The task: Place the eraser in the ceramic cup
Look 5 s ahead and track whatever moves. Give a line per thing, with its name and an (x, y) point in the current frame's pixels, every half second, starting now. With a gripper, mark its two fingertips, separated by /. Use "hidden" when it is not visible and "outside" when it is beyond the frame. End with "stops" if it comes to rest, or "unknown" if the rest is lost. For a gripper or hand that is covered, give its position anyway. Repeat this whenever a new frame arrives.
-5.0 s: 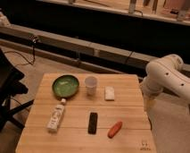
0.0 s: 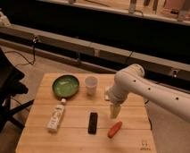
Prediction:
robot's right gripper: (111, 117)/(105, 95) (107, 117)/(102, 96) (104, 119)/(99, 98) (103, 120)/(98, 99) (102, 120)/(97, 100) (105, 121)/(91, 104) (103, 126)/(90, 109) (100, 129)/(88, 112) (100, 132)/(89, 115) (96, 126)/(93, 120) (95, 120)/(94, 118)

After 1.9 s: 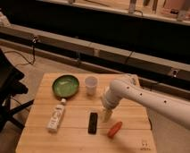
black eraser: (93, 123) (93, 123) (93, 123) (93, 123) (92, 124) (91, 125) (91, 125) (91, 122) (92, 118) (93, 114) (93, 109)
robot's right gripper: (102, 120)/(98, 100) (104, 121)/(92, 103) (103, 125)/(90, 108) (101, 129)/(88, 111) (100, 131)/(89, 114) (97, 128)/(92, 119) (95, 120)/(95, 119) (95, 117)/(95, 116) (97, 109)/(96, 108) (99, 103)/(98, 102) (101, 98)/(100, 97)

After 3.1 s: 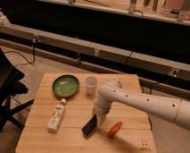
black eraser: (91, 126) (91, 121) (92, 117) (93, 113) (94, 109) (94, 104) (95, 100) (96, 96) (97, 92) (97, 87) (98, 83)
robot's right gripper: (95, 120)/(94, 118) (96, 115)/(95, 114) (97, 108)/(97, 107) (99, 101)/(99, 100) (100, 97)/(100, 96) (103, 92)/(102, 90) (102, 87)/(101, 86) (102, 84)/(101, 83) (102, 81)/(101, 80) (102, 79)/(101, 78) (101, 78)/(101, 77)

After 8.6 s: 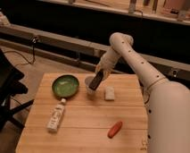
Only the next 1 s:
black eraser: (96, 80) (96, 80) (95, 76)
robot's right gripper: (99, 77)/(98, 76) (98, 76)/(98, 75) (98, 72)/(98, 71)

